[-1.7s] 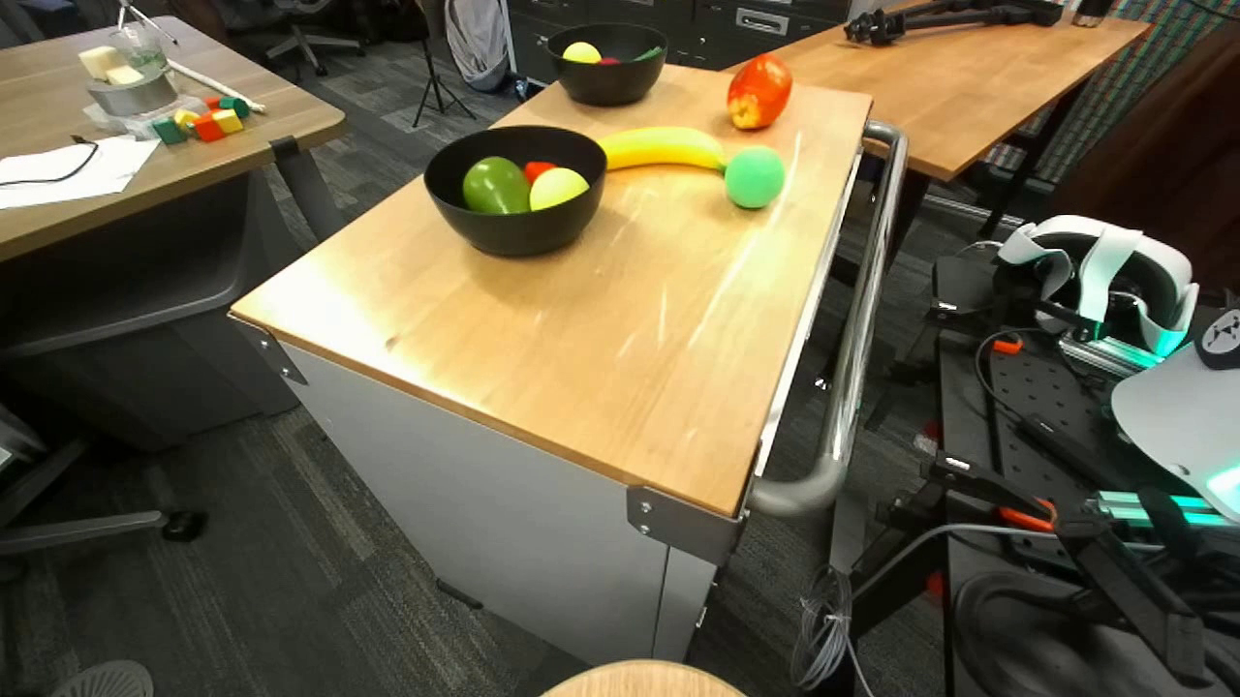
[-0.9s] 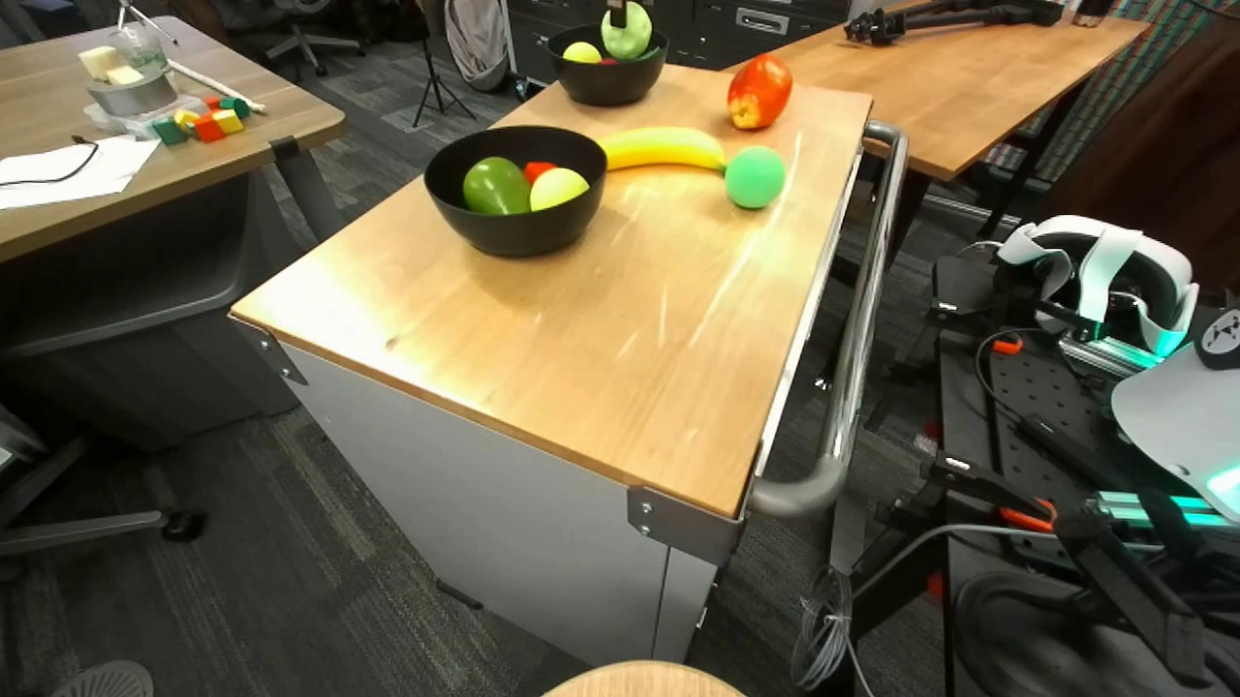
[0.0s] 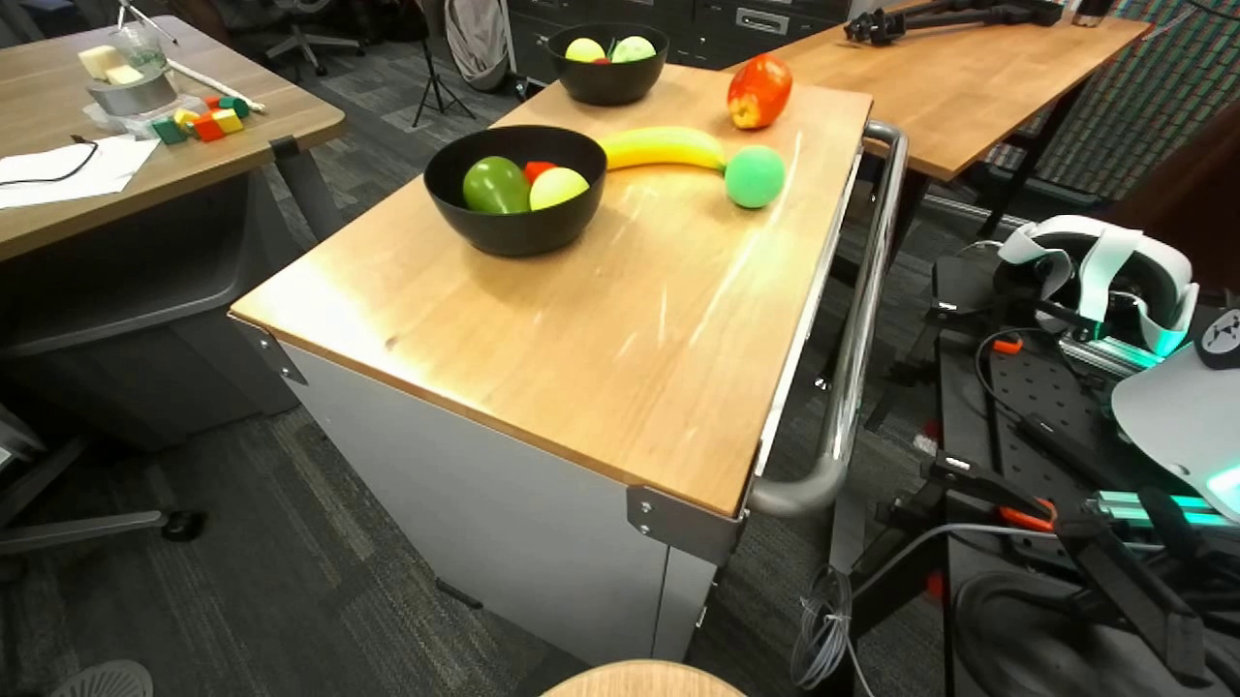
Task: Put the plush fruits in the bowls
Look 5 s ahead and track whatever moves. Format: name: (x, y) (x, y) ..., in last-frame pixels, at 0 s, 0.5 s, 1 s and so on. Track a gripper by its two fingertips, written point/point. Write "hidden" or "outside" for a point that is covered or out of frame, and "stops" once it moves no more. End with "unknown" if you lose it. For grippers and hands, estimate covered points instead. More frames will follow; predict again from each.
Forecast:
red plush fruit: (759, 93) (759, 93) (759, 93) (760, 93) (761, 94) (750, 88) (693, 52) (637, 17) (591, 14) (578, 27) (579, 29)
gripper: outside (666, 5)/(661, 26) (699, 42)/(699, 64) (722, 77)/(730, 96) (752, 79)/(767, 98) (763, 81)/(778, 97) (731, 4)/(741, 25) outside (605, 9)/(593, 33) (636, 16)/(622, 46) outside/(651, 6)

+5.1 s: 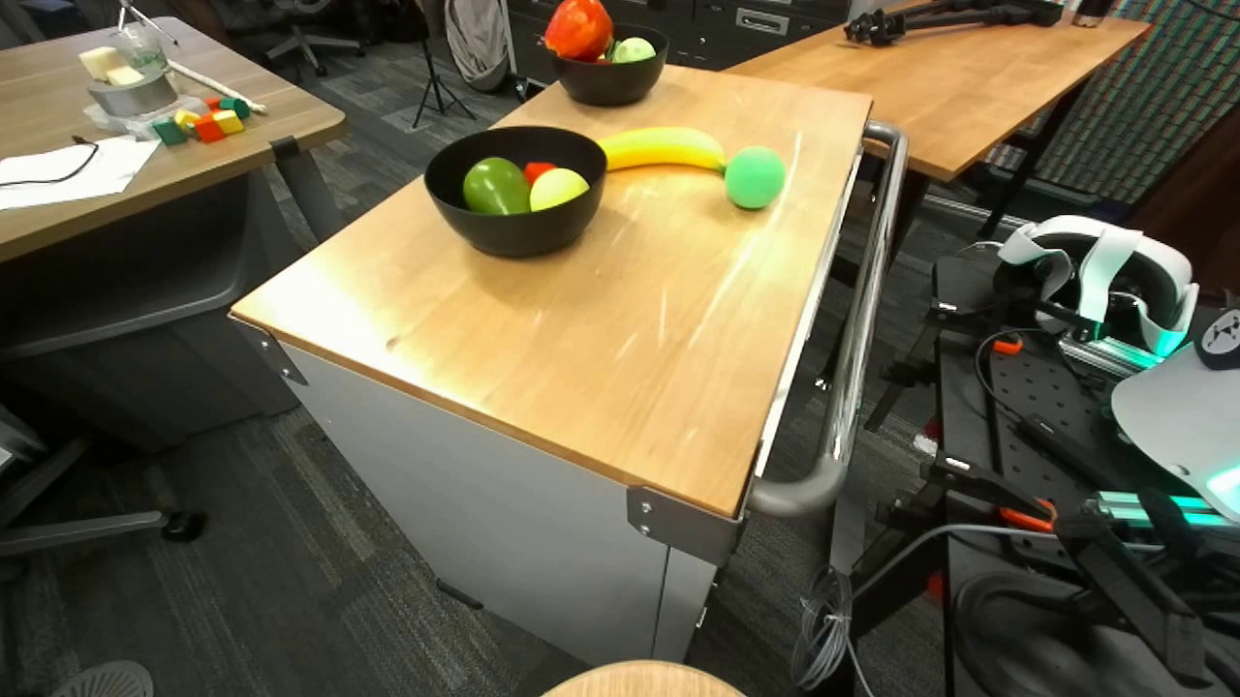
yellow plush banana: (649, 149) (649, 149) (649, 147) (645, 143) (618, 100) (547, 46) (475, 59) (475, 129) (475, 165) stops
gripper: outside/(657, 15) (668, 92)/(687, 103) (670, 125)/(696, 136) (666, 146)/(678, 153) (634, 102)/(648, 115) (557, 27)/(576, 47) (477, 70)/(502, 92) (488, 112)/(510, 133) (544, 57)/(589, 83) (716, 23)/(778, 4) (730, 47)/(786, 33)

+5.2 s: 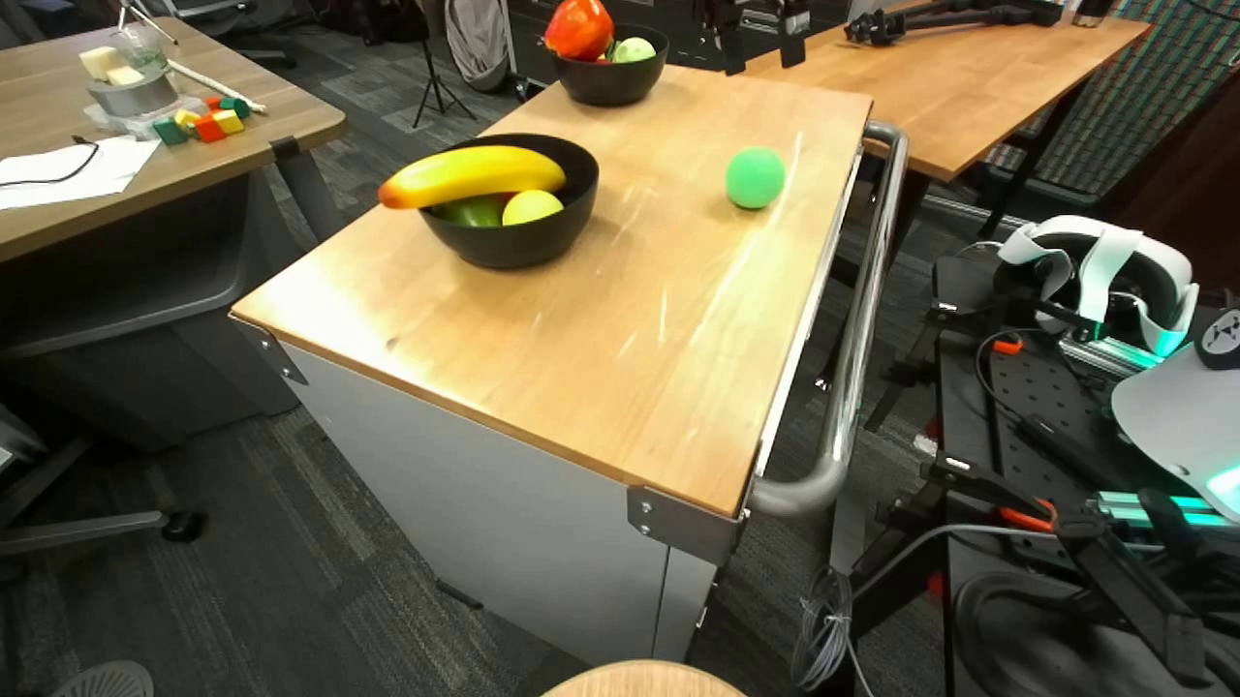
green ball: (754, 176) (754, 176) (754, 177) (740, 182) (717, 183) (710, 183) (703, 178) (671, 157) (586, 90) (527, 122) (512, 152)
gripper: (739, 75)/(793, 69) (752, 144)/(810, 150) (756, 182)/(811, 189) (758, 172)/(776, 176) (733, 154)/(774, 167) (701, 153)/(764, 182) (700, 163)/(750, 191) (666, 148)/(697, 168) (577, 66)/(618, 92) (511, 122)/(556, 146) (505, 160)/(546, 181)

